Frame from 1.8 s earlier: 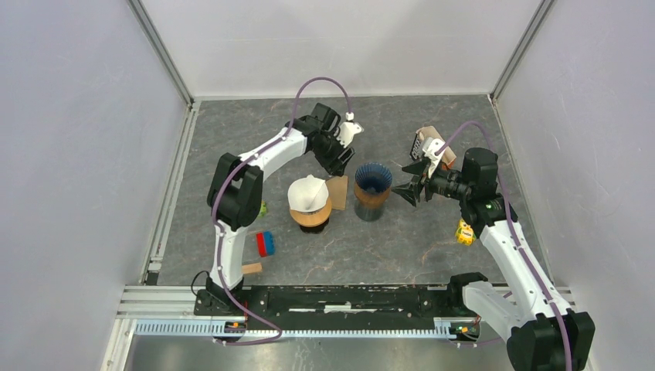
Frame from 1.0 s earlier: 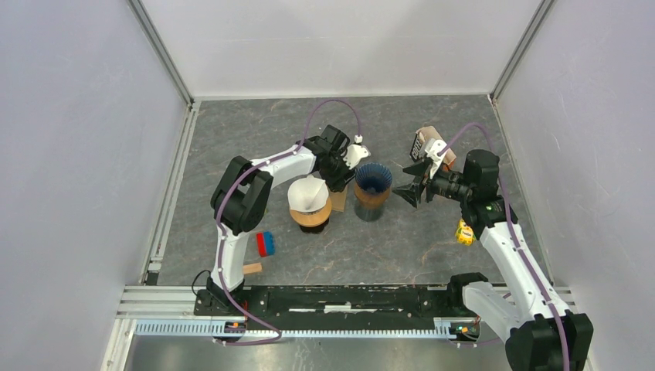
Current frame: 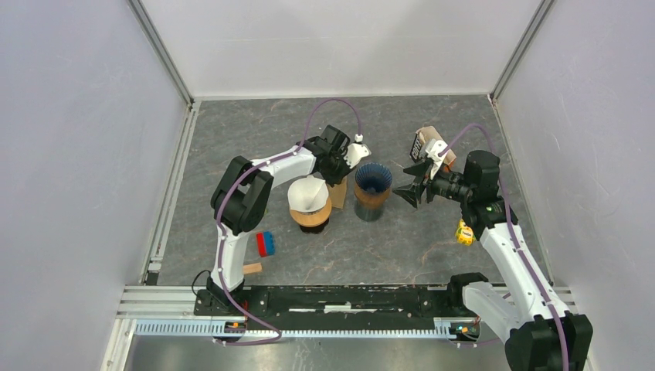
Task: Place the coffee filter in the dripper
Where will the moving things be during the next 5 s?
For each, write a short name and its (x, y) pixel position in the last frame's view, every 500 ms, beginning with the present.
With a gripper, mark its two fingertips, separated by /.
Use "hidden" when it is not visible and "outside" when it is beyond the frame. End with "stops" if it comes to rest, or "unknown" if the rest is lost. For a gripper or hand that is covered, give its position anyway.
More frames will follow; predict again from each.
brown paper coffee filter: (337, 193) (327, 165) (335, 149) (345, 150) (346, 160) (351, 168) (360, 191) (365, 208) stops
robot's left gripper: (340, 182)/(340, 182) (336, 165)/(336, 165) (332, 103)/(332, 103) (354, 128)/(354, 128) (354, 135)/(354, 135) (362, 142)/(362, 142) (338, 158)/(345, 185) (346, 204)/(345, 216) (348, 215)/(346, 223) (344, 211)/(344, 218) (347, 209)/(346, 217)
robot's right gripper: (393, 189)/(404, 170) (393, 189)/(404, 170) (389, 148)/(402, 123) (363, 151)/(373, 126) (365, 158)/(376, 133) (362, 152)/(362, 152) (371, 179)/(371, 179) (376, 202)/(376, 202) stops

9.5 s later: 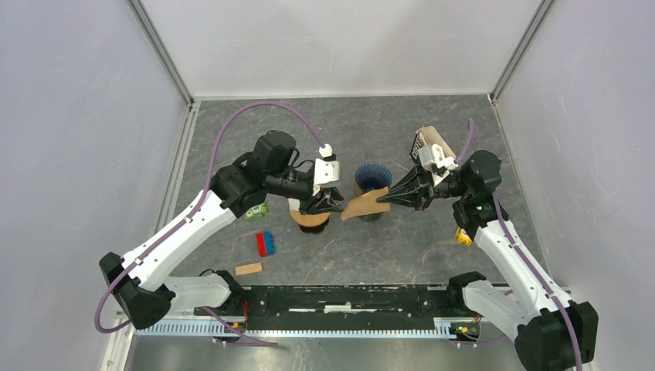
brown paper coffee filter: (365, 204) (366, 203) (367, 202) (367, 201) (368, 201) (369, 200) (371, 198) (372, 196) (371, 196) (369, 196) (366, 178)
robot's left gripper: (344, 200)/(343, 210) (345, 199)/(344, 209) (347, 199)/(347, 208) (347, 202)/(347, 206) (347, 204)/(347, 204) (352, 207)/(352, 207) (354, 197)/(354, 197) (351, 195)/(351, 197) (350, 191)/(351, 194) (354, 193)/(355, 201) (364, 196)/(364, 196)

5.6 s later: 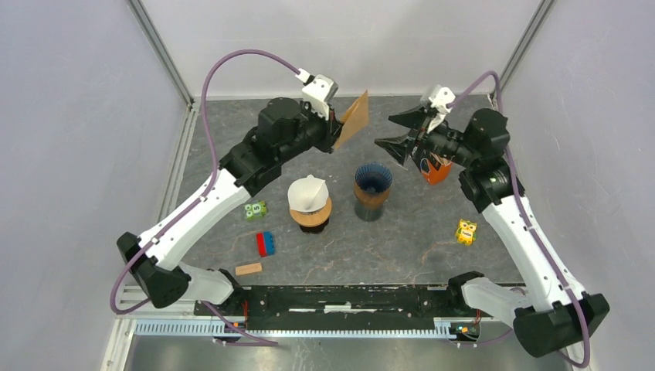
brown paper coffee filter: (353, 121) (359, 122) (365, 125) (375, 125) stops
robot's left gripper: (347, 125)/(347, 125) (353, 130)/(353, 130) (357, 137)/(357, 137) (362, 136)/(362, 136) (361, 134)/(361, 134) (363, 135)/(363, 135) (364, 136)/(364, 136) (365, 138)/(365, 138) (365, 137)/(365, 137) (360, 133)/(360, 133) (359, 132)/(359, 132)
robot's right gripper: (376, 138)/(390, 117) (360, 149)/(372, 132) (364, 141)/(375, 128) (368, 140)/(378, 131) (370, 144)/(378, 135) (371, 141)/(377, 133) (373, 138)/(376, 134) (377, 137)/(377, 137) (381, 140)/(381, 140) (387, 143)/(387, 143) (391, 141)/(391, 141)

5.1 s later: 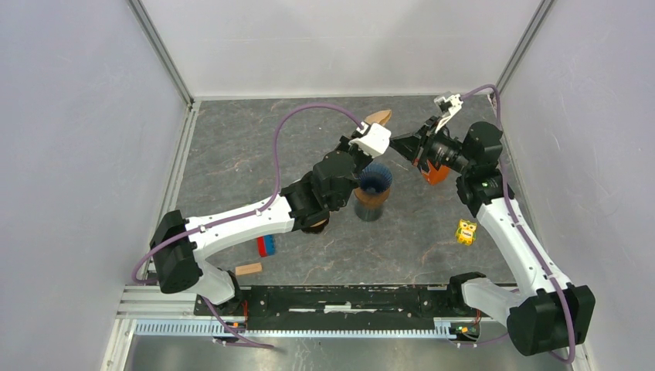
brown paper coffee filter: (378, 123) (379, 124) (380, 124) (382, 128) (380, 129) (379, 130) (381, 132) (382, 133) (385, 135) (386, 140) (387, 141)
robot's left gripper: (359, 133)/(359, 133) (360, 133)/(360, 133) (360, 134)/(360, 134) (364, 137)/(364, 137) (366, 138)/(366, 138) (368, 141)/(368, 141) (371, 145)/(371, 145) (372, 144)/(372, 144) (358, 129)/(365, 132) (348, 132)/(368, 141) (346, 135)/(369, 140)

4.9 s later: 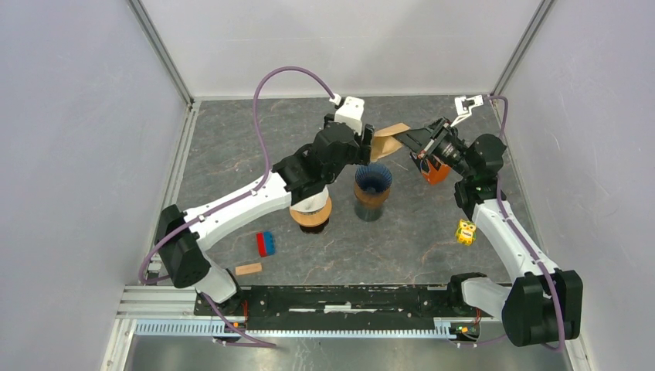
robot's left gripper: (347, 135)/(370, 141) (350, 140)/(371, 143) (352, 146)/(374, 147) (365, 154)/(377, 154) (370, 152)/(372, 152) (367, 150)/(367, 150) (373, 153)/(373, 153) (374, 151)/(374, 151) (372, 147)/(372, 147) (370, 148)/(370, 148) (350, 139)/(369, 147)
robot's right gripper: (394, 131)/(394, 131) (395, 132)/(395, 132) (397, 135)/(397, 135) (398, 137)/(398, 137) (398, 136)/(398, 136) (398, 139)/(400, 138) (397, 135)/(411, 127) (398, 141)/(415, 132) (394, 147)/(410, 139) (397, 145)/(397, 145) (393, 148)/(393, 148)

